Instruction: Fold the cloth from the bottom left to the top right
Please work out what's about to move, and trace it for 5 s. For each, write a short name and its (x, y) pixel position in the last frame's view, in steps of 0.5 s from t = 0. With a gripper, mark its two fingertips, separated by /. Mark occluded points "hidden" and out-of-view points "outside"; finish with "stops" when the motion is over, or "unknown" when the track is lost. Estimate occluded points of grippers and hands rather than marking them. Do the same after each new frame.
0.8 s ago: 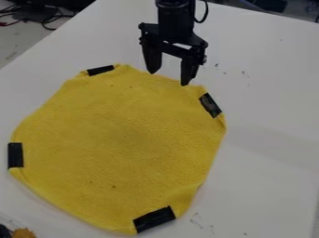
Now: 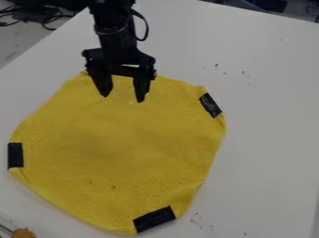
yellow cloth: (118, 146) (118, 146) (118, 146) (118, 146) (117, 146) (114, 145) (111, 145) (128, 143) (143, 140) (145, 138) (146, 138)
black robot gripper: (105, 96)/(140, 102) (40, 127)/(79, 131) (9, 136)/(37, 140) (0, 156)/(22, 159) (0, 160)/(19, 163) (3, 153)/(16, 155) (7, 146)/(12, 147) (59, 111)/(65, 111) (121, 101)/(126, 101) (139, 103)/(152, 105) (136, 103)/(162, 108)

